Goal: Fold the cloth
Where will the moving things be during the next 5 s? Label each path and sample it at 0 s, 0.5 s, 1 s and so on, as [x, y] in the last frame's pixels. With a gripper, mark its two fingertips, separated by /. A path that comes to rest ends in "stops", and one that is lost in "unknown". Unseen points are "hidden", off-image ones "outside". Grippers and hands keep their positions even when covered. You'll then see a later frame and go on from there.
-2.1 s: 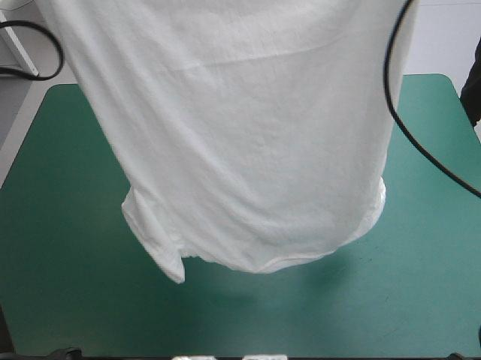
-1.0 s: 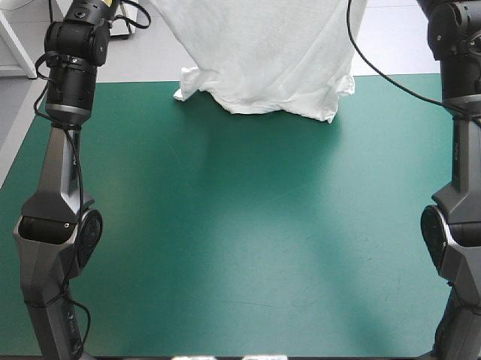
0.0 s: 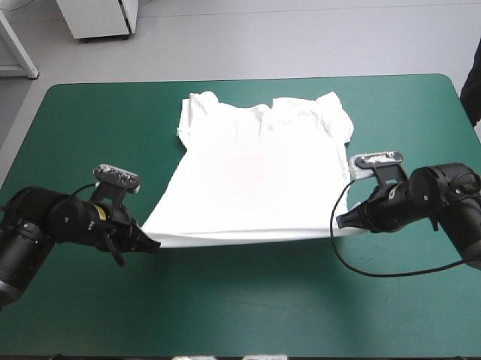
white T-shirt: [258, 175] [256, 213] [258, 227] [262, 233] [262, 233] [262, 233] [262, 233] [262, 233] [262, 233] [262, 233] [256, 224]
left gripper: [146, 241]/[143, 236] [144, 299]/[140, 293] [151, 319]/[140, 305] [149, 272]/[136, 252] [159, 218]/[147, 200] [180, 209]/[162, 196] [185, 211]/[168, 200] [184, 210]/[172, 202] [183, 208]/[177, 204] [182, 207]/[179, 205] [169, 185]/[166, 182]
right gripper: [358, 229]/[360, 224] [363, 289]/[365, 284] [368, 300]/[371, 289] [367, 256]/[367, 231] [360, 198]/[362, 173] [355, 175]/[357, 151] [356, 175]/[359, 154] [348, 185]/[354, 170] [340, 194]/[349, 186] [336, 199]/[343, 196] [343, 175]/[346, 172]

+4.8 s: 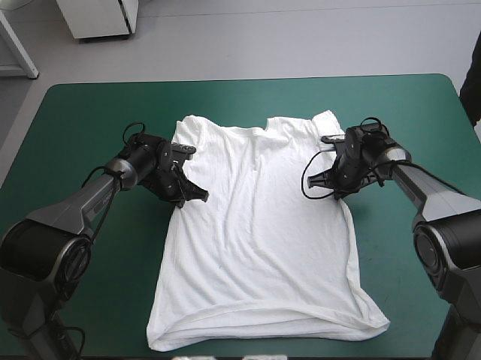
white T-shirt: [262, 233] [251, 215] [251, 172] [252, 129] [251, 99] [250, 100] [255, 142] [259, 185] [262, 209] [261, 214] [261, 215]
left gripper: [181, 207]/[178, 205] [156, 163]/[153, 159] [158, 112]/[155, 108] [160, 62]/[157, 57] [162, 39]/[160, 34] [165, 76]/[162, 71] [165, 147]/[162, 143] [165, 218]/[162, 215] [163, 262]/[158, 257] [156, 265]/[147, 253] [134, 216]/[128, 194]
right gripper: [337, 199]/[340, 196] [349, 151]/[351, 148] [349, 109]/[351, 105] [349, 67]/[351, 63] [348, 47]/[350, 43] [348, 78]/[351, 73] [351, 149]/[354, 145] [354, 220]/[356, 216] [357, 257]/[361, 253] [363, 253]/[362, 238] [371, 212]/[368, 185]

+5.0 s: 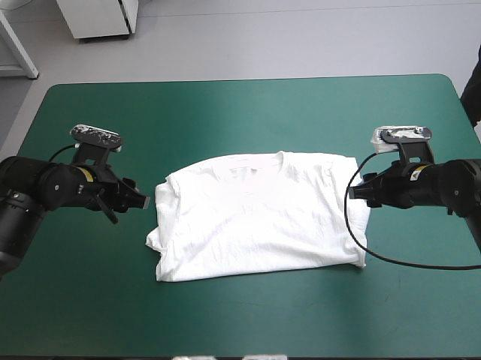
left gripper: [132, 210]/[126, 187] [163, 201]/[149, 189] [169, 203]/[157, 196] [169, 198]/[166, 196] [201, 196]/[198, 194] [212, 203]/[204, 197] [223, 196]/[198, 184] [215, 179]/[192, 171] [210, 169]/[189, 164] stops
right gripper: [371, 207]/[369, 179] [374, 204]/[371, 176] [374, 206]/[371, 177] [375, 209]/[372, 179] [376, 210]/[373, 180] [377, 209]/[374, 180] [382, 200]/[380, 172] [369, 195]/[379, 180] [361, 196]/[378, 190] [362, 200]/[373, 198] [354, 196]/[358, 194]

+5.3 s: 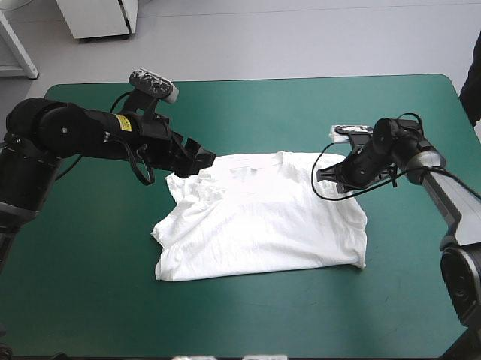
left gripper: [204, 169]/[183, 165] [203, 169]/[183, 165] [199, 167]/[178, 166] [171, 213]/[159, 201] [147, 257]/[142, 234] [162, 268]/[151, 250] [171, 273]/[159, 261] [169, 267]/[164, 262] [168, 265]/[165, 263] [169, 265]/[166, 263] [167, 251]/[164, 248]
right gripper: [340, 193]/[343, 191] [318, 197]/[322, 195] [315, 192]/[330, 186] [355, 190]/[359, 170] [392, 192]/[385, 159] [398, 213]/[392, 181] [398, 233]/[393, 202] [383, 252]/[380, 224] [361, 253]/[372, 237] [348, 256]/[363, 248] [348, 243]/[359, 237]

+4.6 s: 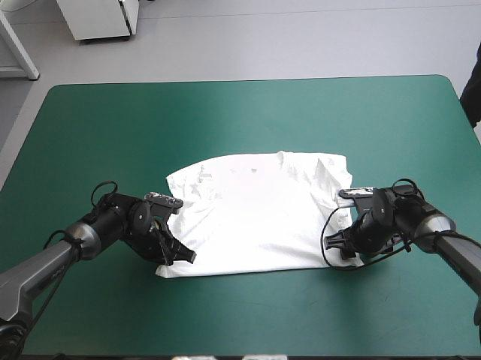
white T-shirt: [259, 214] [259, 206] [258, 198] [257, 190] [257, 185] [258, 179] stops
left gripper: [169, 265]/[166, 263] [166, 245]/[163, 242] [163, 225]/[160, 222] [159, 205]/[157, 202] [171, 192]/[168, 188] [183, 178]/[180, 174] [180, 176]/[175, 165] [183, 178]/[178, 158] [223, 181]/[226, 163] [240, 181]/[241, 171] [256, 182]/[254, 178]
right gripper: [346, 258]/[360, 251] [349, 237]/[359, 231] [352, 216]/[359, 211] [355, 195]/[358, 191] [346, 180]/[349, 176] [336, 166]/[340, 162] [343, 164]/[345, 151] [364, 164]/[365, 141] [424, 160]/[429, 133] [399, 156]/[407, 132] [371, 156]/[381, 136]

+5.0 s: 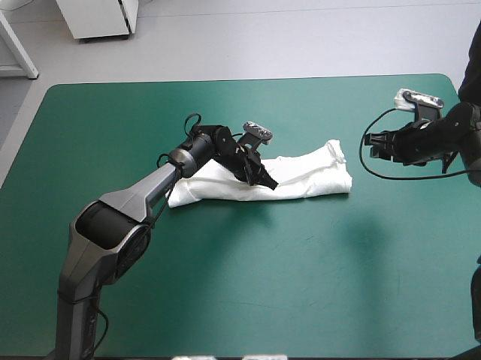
white T-shirt: [259, 178] [259, 178] [259, 177] [260, 174] [260, 170] [257, 168] [235, 171] [218, 174] [214, 177] stops
left gripper: [256, 182]/[254, 178] [256, 182]/[254, 178] [255, 182]/[254, 178] [255, 178]/[253, 175] [254, 175]/[252, 171] [247, 166]/[245, 162] [209, 137]/[208, 125] [175, 138]/[176, 103] [169, 140]/[170, 102] [153, 156]/[154, 112] [132, 175]/[136, 124]
right gripper: [373, 156]/[383, 135] [349, 163]/[358, 144] [329, 168]/[338, 151] [329, 158]/[336, 145] [329, 148]/[333, 140] [320, 141]/[323, 136] [265, 147]/[267, 142] [210, 163]/[211, 159] [184, 170]/[188, 160] [220, 172]/[223, 157] [269, 172]/[271, 153]

